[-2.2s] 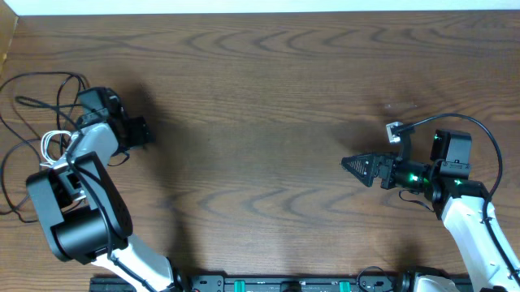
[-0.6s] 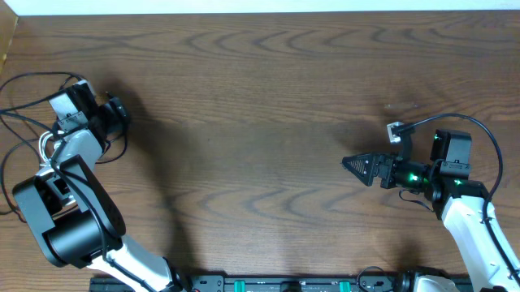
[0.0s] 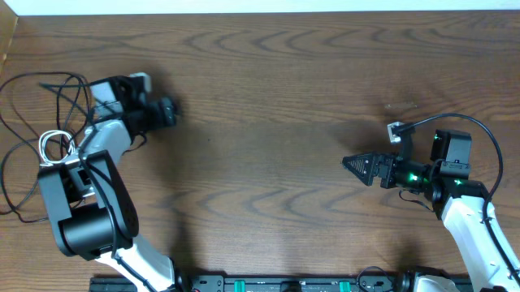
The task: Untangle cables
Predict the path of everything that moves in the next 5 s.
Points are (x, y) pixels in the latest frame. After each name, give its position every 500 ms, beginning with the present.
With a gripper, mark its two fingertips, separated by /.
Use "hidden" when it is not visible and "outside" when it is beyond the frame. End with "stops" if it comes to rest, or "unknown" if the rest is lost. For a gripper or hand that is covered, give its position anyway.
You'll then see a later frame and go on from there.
coiled white cable: (58, 151) (58, 151) (58, 151) (50, 153) (41, 157) stops
robot's left gripper: (147, 110)/(178, 110) (139, 124)/(172, 125) (130, 122)/(163, 123) (91, 140)/(125, 133) (56, 161)/(88, 144) (65, 149)/(95, 132) (44, 131)/(78, 112) (68, 109)/(106, 96) (157, 101)/(194, 110) (176, 100)/(212, 114) (176, 100)/(212, 114)
robot's right gripper: (344, 160)/(363, 160) (344, 161)/(363, 161) (344, 160)/(363, 161) (344, 160)/(363, 161) (344, 160)/(363, 161) (344, 160)/(363, 161) (344, 159)/(363, 161) (345, 159)/(365, 160) (354, 144)/(379, 148) (396, 108)/(437, 113) (402, 114)/(445, 119)

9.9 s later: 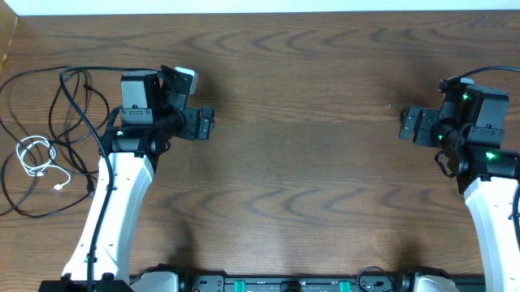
robot's left gripper: (176, 100)/(211, 114) (161, 91)/(203, 109) (157, 101)/(204, 120) (158, 130)/(205, 146) (165, 143)/(209, 157) (169, 150)/(211, 165) (158, 160)/(200, 166) (149, 163)/(191, 165) stops

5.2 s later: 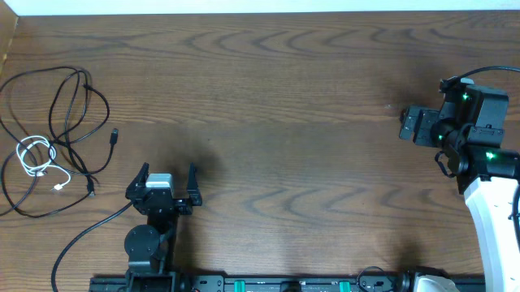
robot's right gripper: (403, 114)/(446, 119) (404, 115)/(448, 120) (409, 120)/(454, 126) (405, 139)/(446, 148) (400, 157)/(438, 164) (394, 162)/(436, 166) stops

